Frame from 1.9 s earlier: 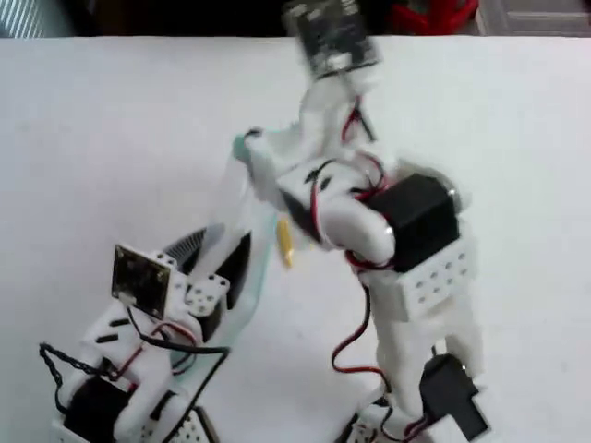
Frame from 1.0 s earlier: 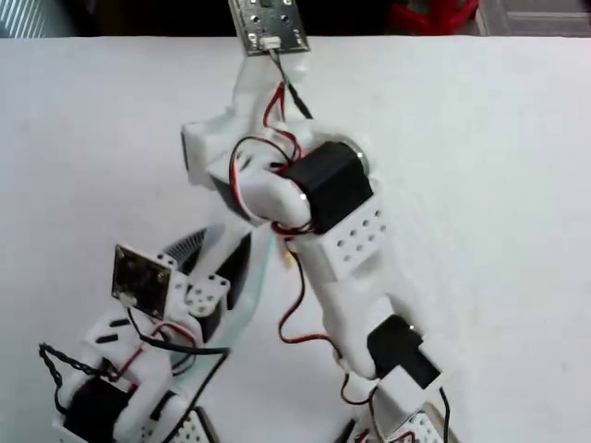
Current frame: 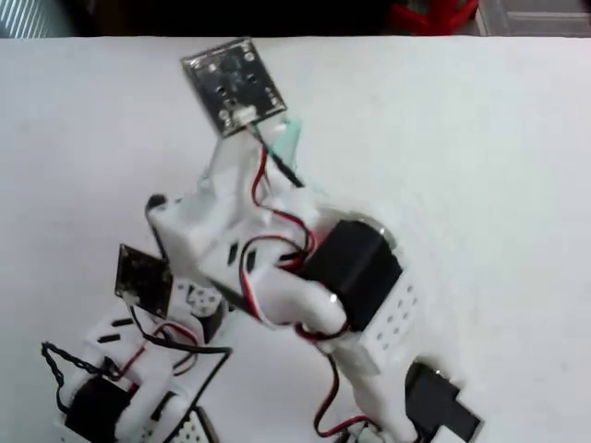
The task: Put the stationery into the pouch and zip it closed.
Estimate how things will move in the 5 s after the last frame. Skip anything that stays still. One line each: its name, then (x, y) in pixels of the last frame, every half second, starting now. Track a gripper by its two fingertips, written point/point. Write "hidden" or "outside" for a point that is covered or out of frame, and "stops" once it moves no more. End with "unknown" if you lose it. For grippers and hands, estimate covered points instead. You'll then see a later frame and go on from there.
translucent pouch with mint zipper: (231, 217) (208, 203) (185, 189) (165, 176) (164, 174) (173, 178) (173, 179) (173, 179) (164, 177) (166, 180) (167, 184)
left gripper: (220, 223)/(242, 229) (194, 217)/(215, 218) (168, 210)/(187, 207) (147, 203)/(165, 196) (146, 198)/(167, 188) (155, 199)/(180, 191) (156, 200)/(181, 193) (156, 200)/(181, 193) (148, 200)/(171, 192) (151, 200)/(180, 193) (152, 201)/(187, 196)
right gripper: (155, 196)/(211, 175) (207, 174)/(257, 159) (258, 152)/(304, 142) (299, 147)/(339, 141) (297, 202)/(327, 192) (294, 216)/(325, 206) (298, 221)/(323, 211) (301, 221)/(323, 214) stops

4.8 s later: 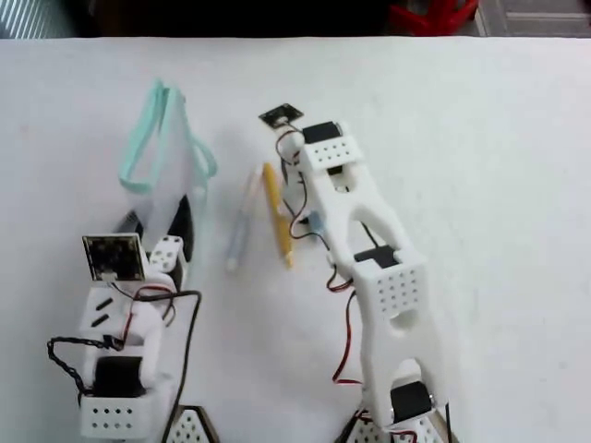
blue and white eraser: (313, 219) (313, 218) (314, 216) (307, 188) (241, 98) (133, 109) (110, 124) (121, 124) (131, 124) hidden hidden
right gripper: (303, 222)/(323, 215) (303, 222)/(323, 215) (304, 219)/(324, 212) (294, 189)/(317, 183) (222, 99)/(251, 86) (112, 108)/(141, 87) (93, 124)/(119, 106) (105, 123)/(130, 107) (117, 123)/(141, 107) (147, 120)/(184, 95) (196, 117)/(235, 96)

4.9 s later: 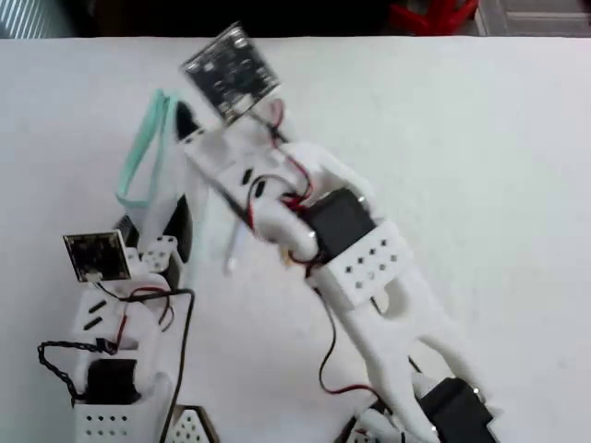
yellow pen: (278, 215) (278, 215) (278, 215) (285, 213) (293, 209) (305, 202) (290, 181) (177, 124) (89, 82) (107, 96) (125, 109)
right gripper: (180, 102)/(220, 79) (259, 177)/(294, 164) (260, 201)/(290, 189) (272, 199)/(291, 192) (284, 195)/(296, 192) (296, 185)/(311, 182) (276, 160)/(295, 153) (159, 111)/(177, 98) (70, 76)/(87, 57) (91, 93)/(110, 77) (112, 109)/(132, 96)

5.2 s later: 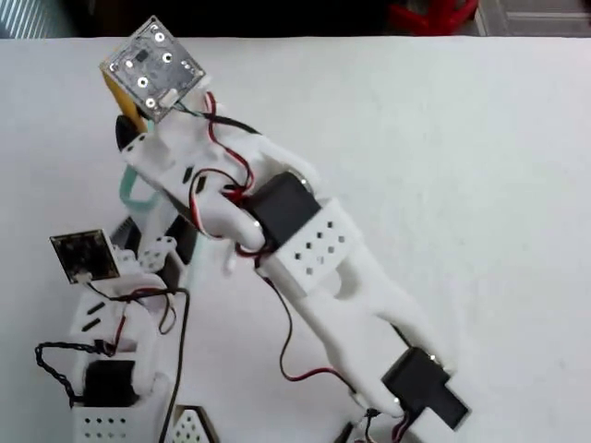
yellow pen: (132, 114) (160, 159) (154, 196) (148, 196) (150, 196) (151, 197) (154, 197) stops
white and lavender pen: (243, 219) (243, 219) (243, 219) (250, 214) (269, 201) (274, 166) (198, 91) (124, 64) (141, 85) (148, 107) hidden
right gripper: (120, 115)/(140, 104) (175, 119)/(205, 104) (223, 129)/(261, 115) (244, 176)/(274, 166) (259, 165)/(279, 159) (260, 127)/(276, 123) (179, 43)/(203, 36) (100, 19)/(129, 9) (114, 56)/(137, 43) (126, 83)/(154, 69) (136, 88)/(181, 65)

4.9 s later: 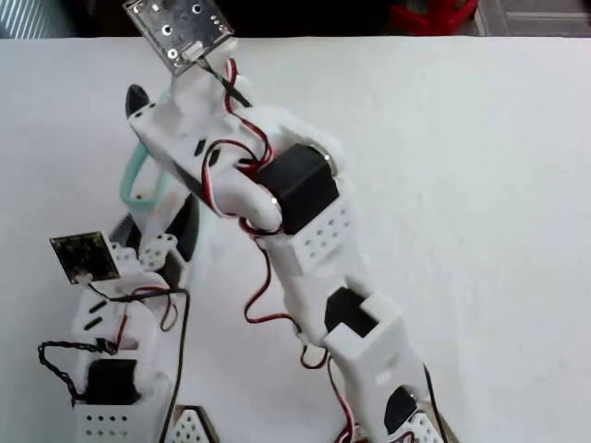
translucent pouch with mint zipper: (167, 186) (170, 186) (175, 182) (171, 180) (169, 177) (173, 171) (205, 156) (204, 130) (184, 128) (172, 159) (181, 190)
yellow pen: (155, 199) hidden hidden hidden (157, 198) (158, 193) (188, 187) (184, 166) (166, 162) (154, 195) (164, 220)
left gripper: (154, 197)/(193, 192) (154, 197)/(194, 191) (153, 196)/(190, 190) (150, 194)/(180, 187) (148, 190)/(175, 183) (148, 189)/(173, 183) (173, 180)/(201, 180) (164, 152)/(198, 154) (152, 144)/(181, 153) (142, 182)/(170, 188) (150, 212)/(178, 212)
right gripper: (134, 85)/(179, 61) (146, 101)/(188, 82) (195, 87)/(236, 78) (259, 93)/(296, 88) (294, 124)/(324, 117) (308, 123)/(337, 117) (359, 67)/(394, 68) (402, 42)/(442, 42) (345, 63)/(388, 53) (299, 143)/(349, 115) (285, 187)/(336, 148)

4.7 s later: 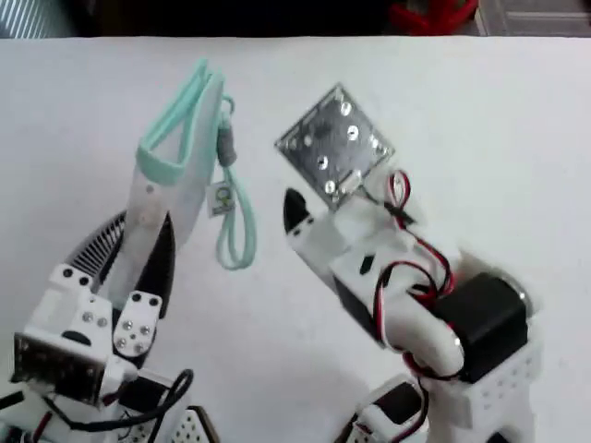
translucent pouch with mint zipper: (170, 178) (189, 197) (206, 210) (222, 220) (235, 216) (245, 204) (256, 192) (257, 185) (257, 185) (264, 189) (272, 194)
yellow pen: (151, 217) (174, 222) (192, 228) (206, 234) (218, 232) (226, 226) (235, 219) (234, 215) (233, 215) (241, 218) (251, 221)
left gripper: (139, 208)/(168, 210) (157, 215)/(185, 213) (174, 221)/(202, 219) (189, 227)/(218, 227) (202, 224)/(231, 227) (212, 216)/(242, 222) (222, 207)/(253, 216) (221, 204)/(252, 213) (220, 204)/(251, 212) (229, 207)/(259, 218) (241, 210)/(268, 224)
right gripper: (290, 188)/(344, 152) (281, 186)/(330, 145) (277, 181)/(327, 136) (275, 174)/(331, 127) (295, 169)/(356, 130) (331, 165)/(396, 142) (366, 161)/(435, 154) (341, 180)/(409, 166) (319, 167)/(383, 149) (347, 146)/(395, 129) (386, 126)/(416, 109)

